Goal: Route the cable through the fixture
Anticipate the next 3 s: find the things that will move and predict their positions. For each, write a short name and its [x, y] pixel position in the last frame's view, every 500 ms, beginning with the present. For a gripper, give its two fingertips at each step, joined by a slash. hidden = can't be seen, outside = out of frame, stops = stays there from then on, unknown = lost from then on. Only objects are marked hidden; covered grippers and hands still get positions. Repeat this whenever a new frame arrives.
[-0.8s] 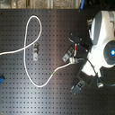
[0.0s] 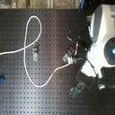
robot's right gripper: [89, 54]/[89, 53] [89, 53]/[89, 52] [88, 53]/[89, 52] [93, 51]/[94, 50] [92, 50]/[93, 49] [89, 51]/[89, 50] [88, 50]/[89, 49]

